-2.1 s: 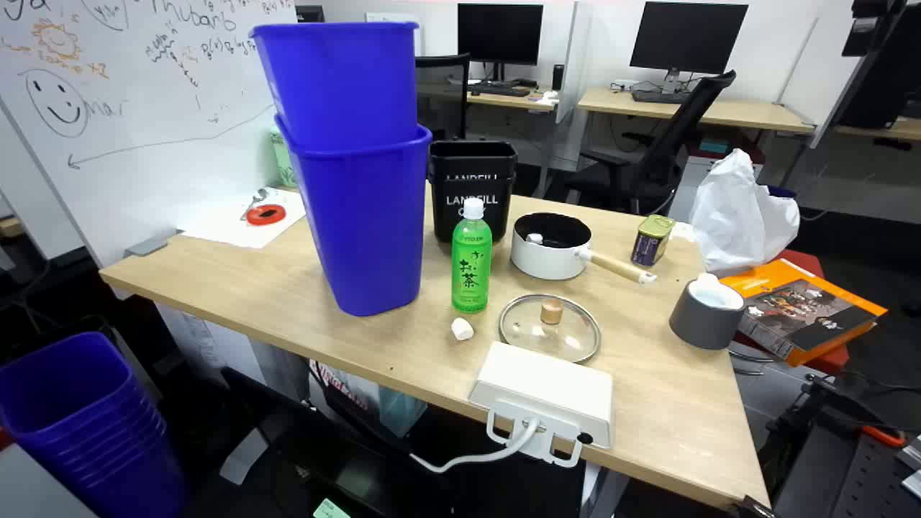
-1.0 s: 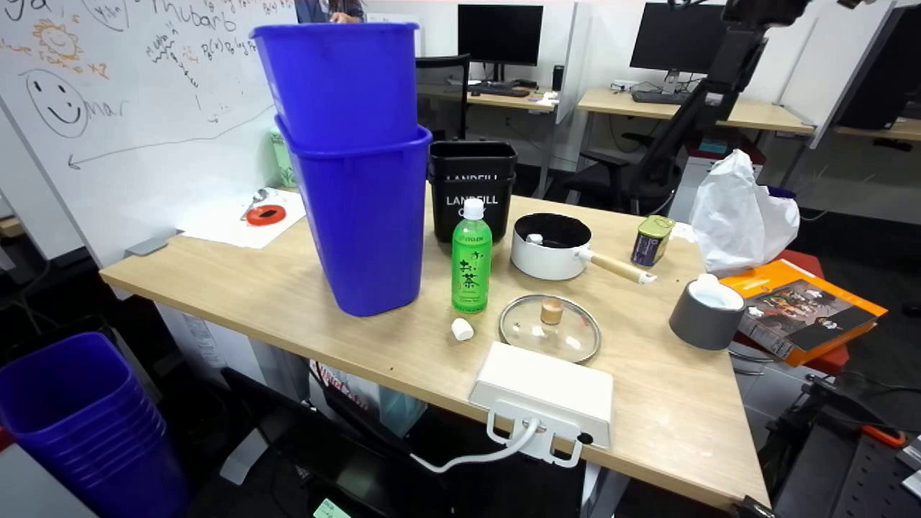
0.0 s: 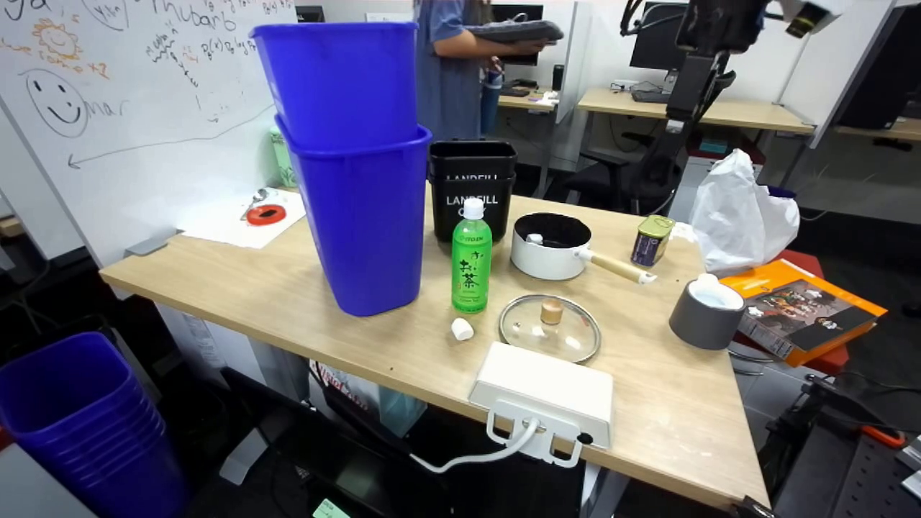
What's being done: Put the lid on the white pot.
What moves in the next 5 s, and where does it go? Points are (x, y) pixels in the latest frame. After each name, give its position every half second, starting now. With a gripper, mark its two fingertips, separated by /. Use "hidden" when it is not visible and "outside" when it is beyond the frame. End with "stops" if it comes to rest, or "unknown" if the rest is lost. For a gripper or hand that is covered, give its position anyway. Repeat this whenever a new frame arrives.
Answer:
glass lid with wooden knob: (550, 328) (550, 328) (550, 328) (550, 328) (550, 328) (550, 328) (550, 328) (550, 328) (551, 327) (553, 306) (556, 272)
gripper: (673, 146)/(665, 154) (620, 207)/(615, 225) (599, 237)/(592, 257) (599, 237)/(592, 257) (582, 260)/(575, 287) (567, 281)/(560, 311) (558, 297)/(554, 330) (548, 303)/(545, 333) (544, 308)/(542, 323) (547, 295)/(545, 310) (551, 232)/(546, 245)

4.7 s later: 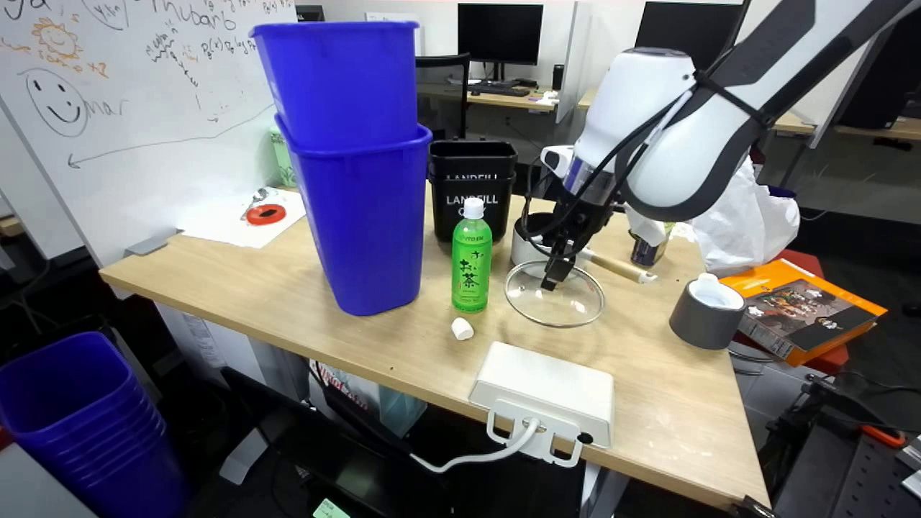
glass lid with wooden knob: (554, 292) (557, 262) (559, 236) (557, 236) (559, 233) (551, 225) (558, 217) (554, 228) stops
gripper: (549, 275)/(546, 289) (556, 220)/(552, 233) (556, 218)/(550, 230) (555, 217)/(549, 229) (561, 215)/(555, 226) (548, 208)/(539, 217) (559, 202)/(550, 209) (556, 213)/(546, 220) stops

